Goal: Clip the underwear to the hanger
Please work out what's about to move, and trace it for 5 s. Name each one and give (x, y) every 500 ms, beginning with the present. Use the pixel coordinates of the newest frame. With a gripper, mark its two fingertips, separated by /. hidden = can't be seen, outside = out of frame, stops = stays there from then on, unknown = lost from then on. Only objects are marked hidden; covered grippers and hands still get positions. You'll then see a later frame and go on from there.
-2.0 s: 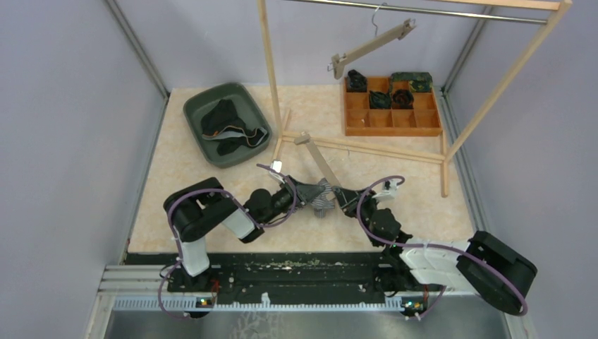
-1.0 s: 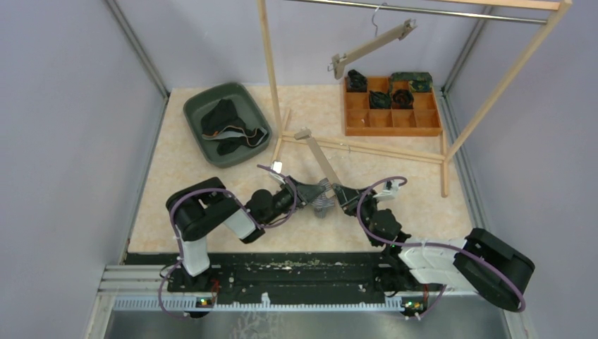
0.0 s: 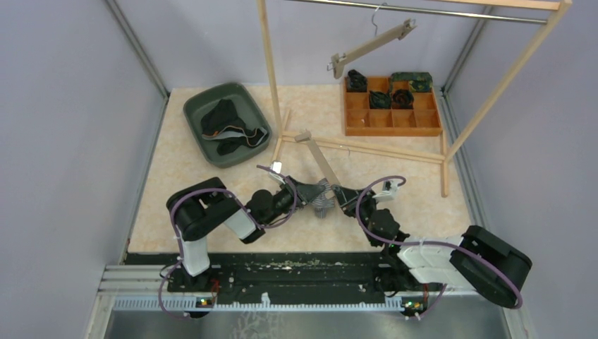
beige clip hanger: (323, 165) (324, 166) (327, 178) (333, 186) (344, 206) (350, 218) (350, 218) (348, 217) (342, 214) (334, 206) (327, 196)
grey striped underwear: (322, 199) (322, 199) (322, 201) (321, 205) (329, 221) (333, 231) (333, 231) (331, 230) (326, 226) (318, 217) (306, 203)
robot's left gripper: (325, 187)/(325, 187) (325, 187)/(325, 187) (325, 188)/(325, 188) (330, 194)/(330, 194) (341, 223)/(342, 224) (326, 217)/(339, 224) (321, 204)/(338, 210) (322, 200)/(338, 206) (328, 204)/(328, 204) (302, 183)/(302, 183) (295, 160)/(305, 162)
robot's right gripper: (334, 186)/(335, 187) (334, 187)/(335, 188) (330, 182)/(338, 188) (356, 183)/(367, 193) (351, 199)/(372, 209) (351, 195)/(372, 204) (353, 194)/(375, 202) (355, 193)/(376, 202) (356, 193)/(377, 202) (353, 194)/(374, 201) (350, 194)/(371, 201)

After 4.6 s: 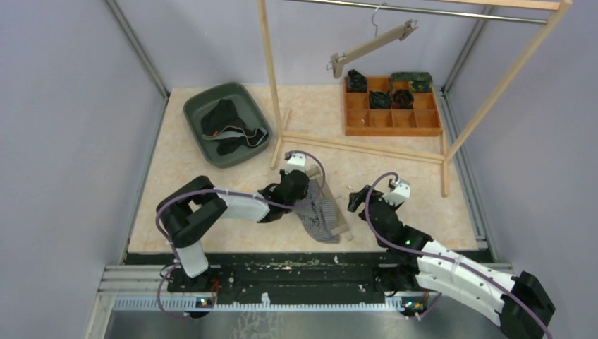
beige clip hanger: (330, 200) (326, 194) (320, 192) (312, 196) (305, 199) (305, 199) (305, 198) (304, 198) (304, 200) (313, 207) (317, 208)
grey striped underwear: (313, 212) (304, 201) (296, 195) (287, 196) (278, 197) (278, 197) (278, 196) (278, 195) (278, 195) (282, 197) (283, 198)
robot's left gripper: (298, 179)/(298, 179) (294, 159)/(308, 161) (318, 191)/(332, 196) (297, 203)/(310, 206) (305, 195)/(320, 200) (301, 198)/(317, 202) (295, 202)/(311, 205) (304, 201)/(305, 201) (299, 206)/(303, 207) (309, 212)/(313, 213) (315, 213)/(319, 214)
robot's right gripper: (352, 194)/(373, 201) (349, 194)/(370, 201) (353, 192)/(373, 200) (354, 196)/(375, 203) (352, 196)/(373, 203) (352, 196)/(373, 203) (350, 195)/(370, 202) (348, 194)/(369, 200) (332, 187)/(349, 193) (328, 176)/(341, 182) (325, 176)/(335, 183)

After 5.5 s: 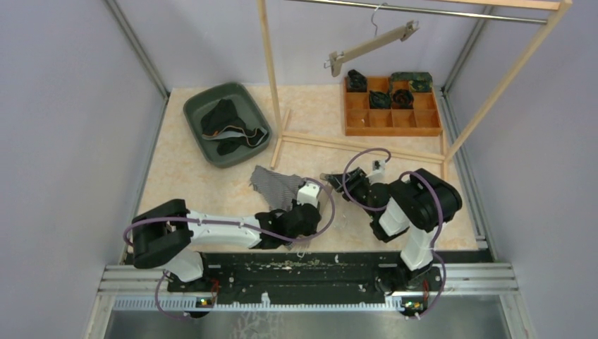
robot's left gripper: (316, 215)/(319, 216) (316, 217)/(320, 218) (306, 213)/(322, 218) (306, 209)/(323, 214) (314, 215)/(329, 222) (314, 222)/(326, 227) (318, 223)/(322, 224) stops

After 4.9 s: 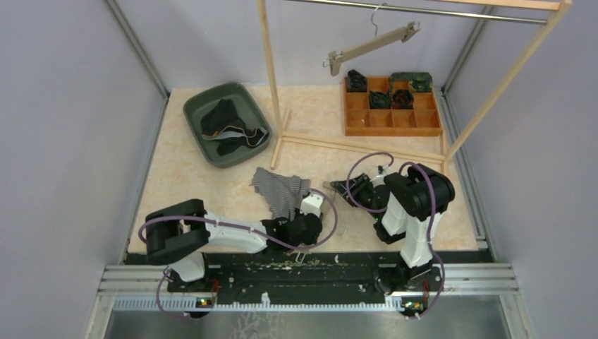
robot's left gripper: (315, 224)/(321, 226) (315, 222)/(321, 225) (314, 222)/(320, 224) (314, 222)/(320, 224) (313, 220)/(318, 223) (312, 220)/(318, 223) (314, 220)/(320, 222) (314, 220)/(319, 222) (309, 217)/(324, 223) (300, 192)/(320, 196) (288, 180)/(305, 182)

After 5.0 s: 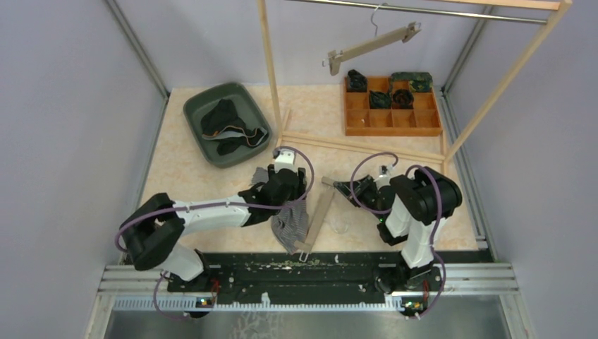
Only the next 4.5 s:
robot's left gripper: (287, 180)/(305, 182) (291, 177)/(307, 180) (291, 178)/(305, 180) (288, 180)/(301, 181) (292, 182)/(292, 182) (300, 174)/(300, 174) (307, 168)/(307, 168) (309, 168)/(309, 168) stops

